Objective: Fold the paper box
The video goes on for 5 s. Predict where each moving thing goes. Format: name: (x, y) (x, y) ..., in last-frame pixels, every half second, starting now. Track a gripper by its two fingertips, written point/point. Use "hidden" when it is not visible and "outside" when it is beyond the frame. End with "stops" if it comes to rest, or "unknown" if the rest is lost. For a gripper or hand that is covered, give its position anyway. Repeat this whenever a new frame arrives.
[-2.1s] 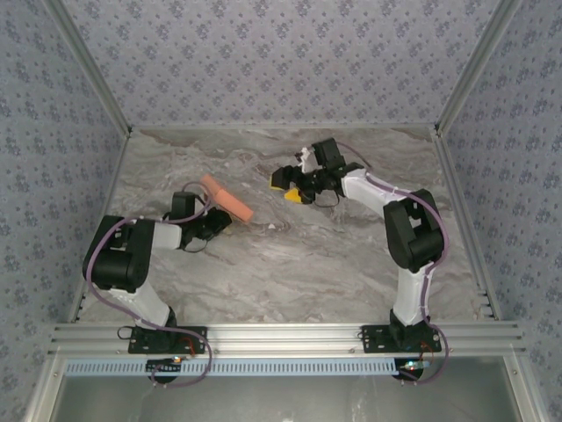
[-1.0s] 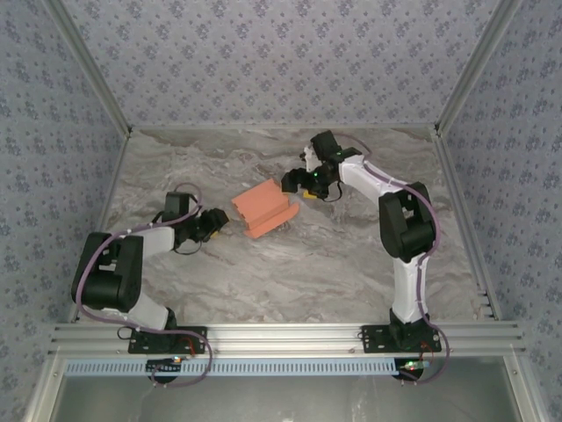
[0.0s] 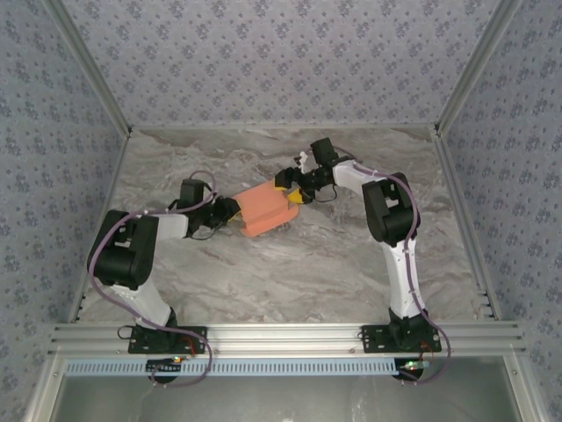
orange paper box: (263, 207) (250, 205) (247, 204) (246, 203) (235, 207) (236, 209) (228, 216) (225, 224) (224, 224) (249, 203) (287, 195)
robot's left gripper: (237, 212)/(240, 209) (228, 214)/(229, 212) (227, 220)/(229, 218) (224, 221)/(228, 216) (203, 220)/(208, 210) (197, 207)/(207, 190) (198, 206)/(210, 188) (204, 224)/(211, 212) (204, 220)/(210, 208) (193, 197)/(203, 180) (195, 208)/(205, 190)
robot's right gripper: (273, 188)/(286, 198) (279, 188)/(292, 200) (264, 191)/(278, 201) (260, 184)/(274, 195) (247, 190)/(261, 200) (232, 185)/(247, 193) (226, 188)/(241, 196) (224, 203)/(240, 209) (227, 205)/(236, 209) (245, 199)/(254, 199) (288, 200)/(291, 187)

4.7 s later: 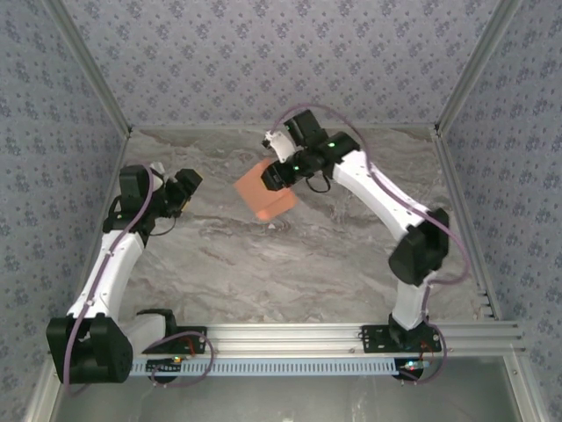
orange paper box: (265, 189) (301, 200) (324, 208) (307, 213) (299, 215) (297, 215) (296, 217) (296, 218) (293, 220) (289, 223) (285, 209)
robot's left gripper: (190, 197)/(200, 179) (204, 214)/(214, 196) (216, 226)/(226, 209) (211, 227)/(221, 210) (205, 229)/(217, 211) (205, 228)/(220, 211) (236, 213)/(256, 208) (253, 217)/(275, 220) (246, 218)/(268, 219) (233, 217)/(256, 214) (234, 211)/(255, 208)
robot's right gripper: (265, 183)/(274, 178) (308, 211)/(306, 198) (310, 225)/(304, 214) (292, 235)/(283, 225) (278, 243)/(266, 229) (266, 251)/(256, 231) (300, 193)/(311, 171) (313, 206)/(320, 189) (311, 201)/(313, 195) (312, 202)/(312, 202) (314, 196)/(314, 196)

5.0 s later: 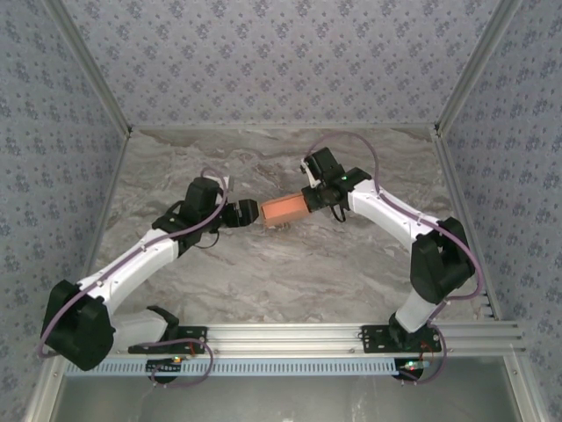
robot's left gripper: (234, 211)/(255, 208) (244, 201)/(262, 202) (253, 193)/(261, 194) (254, 197)/(256, 197) (242, 190)/(258, 193) (248, 184)/(259, 187) (247, 184)/(261, 188) (246, 184)/(263, 190) (246, 189)/(263, 195) (242, 190)/(263, 196) (244, 185)/(258, 190)

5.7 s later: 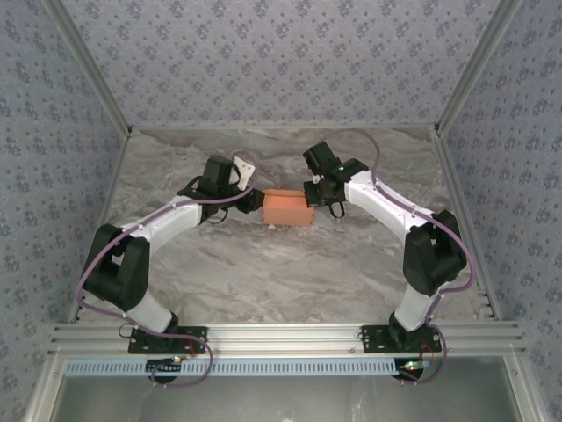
orange paper box: (288, 207) (290, 207) (290, 208) (289, 210) (290, 222) (288, 214) (290, 210) (294, 207) (295, 201) stops
robot's left gripper: (254, 193)/(263, 197) (263, 195)/(265, 197) (263, 197)/(266, 198) (262, 200)/(265, 200) (261, 206)/(264, 207) (253, 196)/(272, 199) (238, 191)/(261, 184) (244, 193)/(261, 180) (248, 191)/(270, 181) (254, 168)/(276, 174) (256, 167)/(276, 167)
robot's right gripper: (316, 198)/(317, 198) (316, 198)/(317, 198) (315, 198)/(316, 198) (313, 197)/(314, 197) (313, 209)/(314, 209) (313, 198)/(315, 198) (316, 196)/(317, 196) (319, 194)/(321, 194) (320, 188)/(322, 188) stops

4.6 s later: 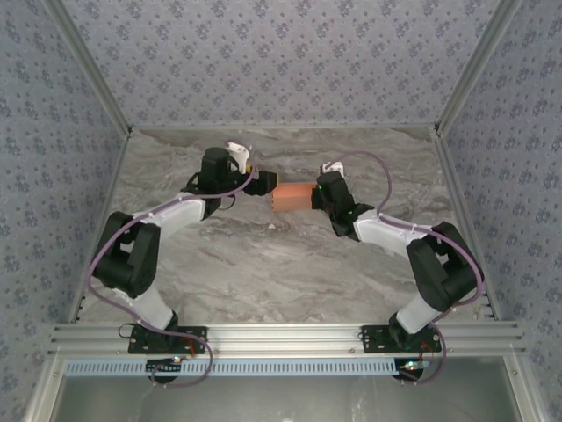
orange paper box: (296, 196) (297, 199) (299, 202) (301, 204) (303, 205) stops
robot's left gripper: (255, 170)/(276, 175) (258, 173)/(278, 173) (265, 183)/(284, 187) (271, 184)/(290, 194) (273, 185)/(291, 196) (274, 185)/(292, 197) (274, 186)/(292, 198) (274, 186)/(292, 198) (275, 189)/(293, 200) (275, 194)/(293, 206) (275, 193)/(293, 205)
robot's right gripper: (322, 187)/(324, 187) (322, 185)/(324, 185) (322, 185)/(325, 185) (322, 186)/(331, 185) (331, 193)/(343, 189) (319, 164)/(326, 165) (311, 170)/(313, 174) (306, 168)/(309, 174) (305, 175)/(308, 180) (305, 175)/(307, 180) (299, 172)/(301, 178)

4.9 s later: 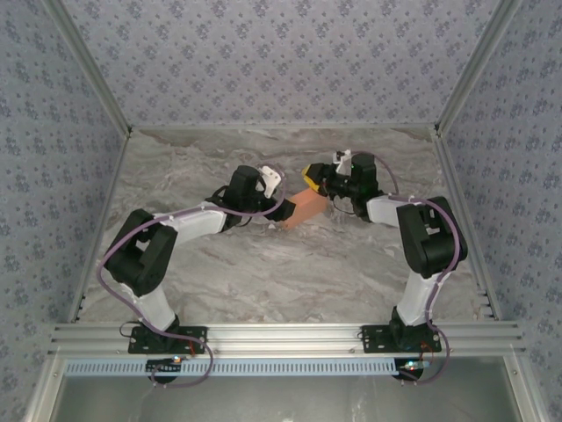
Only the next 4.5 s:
robot's left gripper: (275, 193)/(293, 205) (275, 192)/(293, 205) (276, 192)/(293, 205) (276, 193)/(294, 206) (278, 193)/(295, 207) (283, 216)/(297, 238) (223, 177)/(254, 191) (170, 216)/(203, 220) (176, 202)/(205, 206) (166, 204)/(195, 204)
robot's right gripper: (302, 172)/(304, 178) (303, 173)/(304, 179) (329, 153)/(341, 162) (314, 185)/(325, 187) (317, 188)/(330, 188) (348, 181)/(361, 188) (341, 195)/(373, 192) (370, 225)/(404, 225) (379, 217)/(410, 220) (379, 203)/(409, 207)

